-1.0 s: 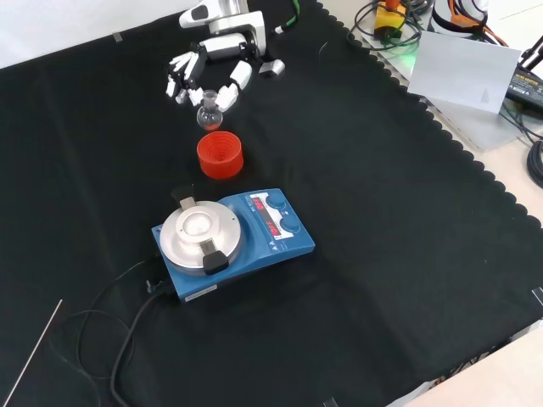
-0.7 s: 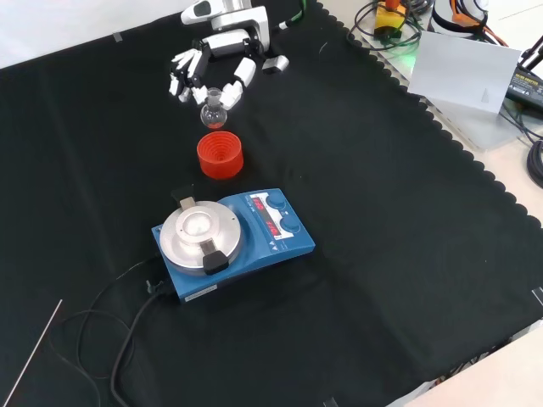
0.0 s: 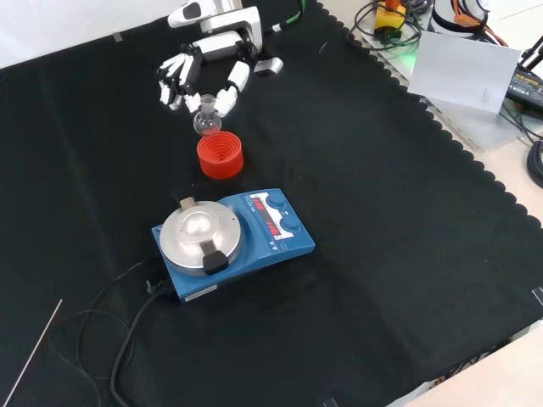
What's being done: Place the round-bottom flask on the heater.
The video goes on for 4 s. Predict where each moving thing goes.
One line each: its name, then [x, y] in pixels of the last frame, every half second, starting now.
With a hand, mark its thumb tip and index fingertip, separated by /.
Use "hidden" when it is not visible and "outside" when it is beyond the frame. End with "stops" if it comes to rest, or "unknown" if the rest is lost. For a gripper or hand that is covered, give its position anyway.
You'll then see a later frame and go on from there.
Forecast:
glass round-bottom flask: [207, 119] [193, 139] [182, 166] [182, 191] [190, 206] [194, 215] stops
five-fingered robot hand: [218, 113]/[196, 109] [205, 132]/[182, 130] [194, 158]/[170, 158] [193, 181]/[170, 184] [201, 196]/[177, 200] [203, 204]/[181, 209] [202, 209]/[179, 213] stops

